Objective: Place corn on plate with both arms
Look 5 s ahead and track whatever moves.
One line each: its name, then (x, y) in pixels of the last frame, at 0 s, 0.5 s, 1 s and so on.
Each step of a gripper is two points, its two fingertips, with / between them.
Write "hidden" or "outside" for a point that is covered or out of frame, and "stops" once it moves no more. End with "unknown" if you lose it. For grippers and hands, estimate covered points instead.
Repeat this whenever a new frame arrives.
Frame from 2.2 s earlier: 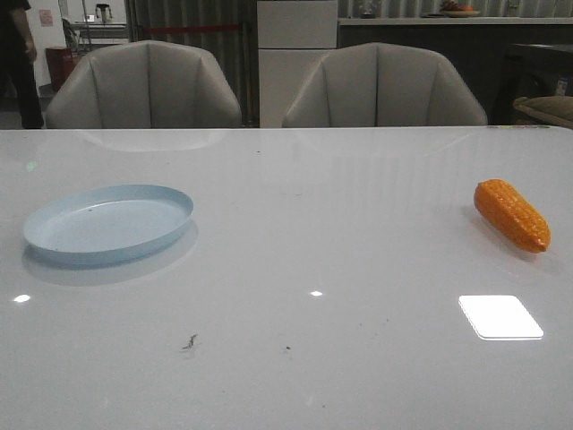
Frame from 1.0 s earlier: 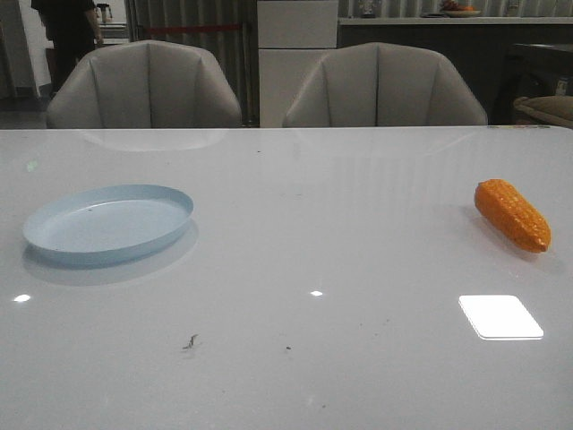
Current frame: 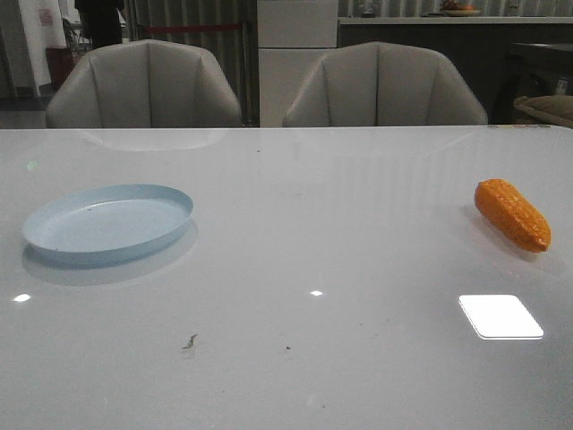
light blue plate: (108, 223) (108, 223) (108, 223) (110, 221) (132, 213) (203, 215) (273, 218) stops
robot's left gripper: outside outside outside/(23, 132) (28, 229)/(57, 227) (60, 166)/(69, 165) (200, 130)/(208, 125) (203, 213)/(220, 206) (166, 134)/(187, 127) outside outside outside
robot's right gripper: outside outside outside outside outside outside outside outside (550, 30)/outside (483, 175)/(526, 174) (482, 216)/(525, 215)

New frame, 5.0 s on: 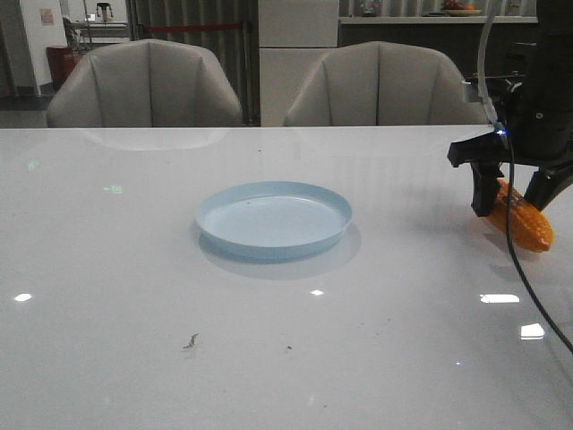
orange corn cob: (515, 215) (504, 196) (395, 156) (293, 147) (276, 199) (274, 205) stops
robot's right gripper: (482, 216)/(525, 215) (478, 205)/(517, 204) (381, 91)/(415, 87) (255, 150)/(290, 143) (248, 207)/(282, 198) (242, 206)/(285, 193) (296, 26)/(347, 24) outside outside outside outside

